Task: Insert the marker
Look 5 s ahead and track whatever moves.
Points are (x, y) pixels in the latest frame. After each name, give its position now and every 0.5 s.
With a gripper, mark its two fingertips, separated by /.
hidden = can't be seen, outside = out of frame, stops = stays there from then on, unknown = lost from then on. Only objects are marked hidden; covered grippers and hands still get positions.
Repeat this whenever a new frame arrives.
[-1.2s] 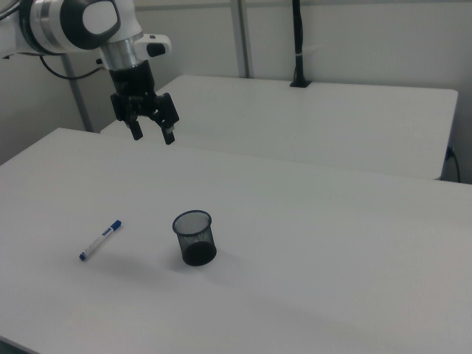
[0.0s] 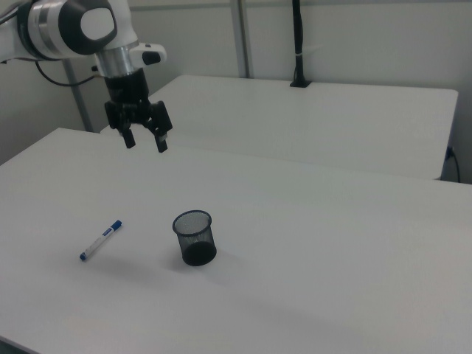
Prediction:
blue and white marker: (100, 240) (100, 240) (100, 240) (101, 238) (107, 227) (113, 216) (143, 197) (183, 182) (190, 193) (198, 204) (198, 213)
gripper: (163, 150)/(133, 147) (138, 174)/(108, 173) (121, 197)/(92, 196) (121, 224)/(101, 221) (115, 232)/(107, 230) (116, 223)/(112, 222) (153, 174)/(149, 172) (209, 168)/(204, 166) (225, 180)/(221, 179) (215, 189)/(210, 188) (206, 196)/(194, 193)

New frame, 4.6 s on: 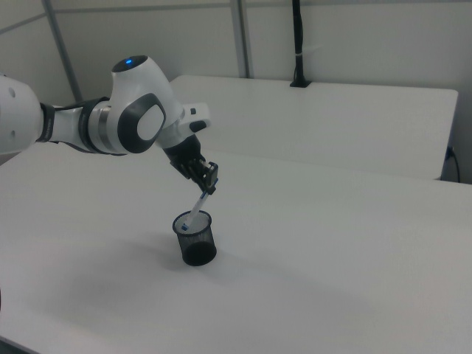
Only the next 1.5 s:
blue and white marker: (199, 206) (198, 214) (196, 222) (195, 231)
gripper: (212, 191)/(207, 190) (207, 195)/(192, 191) (197, 180)/(171, 175) (142, 152)/(113, 152)

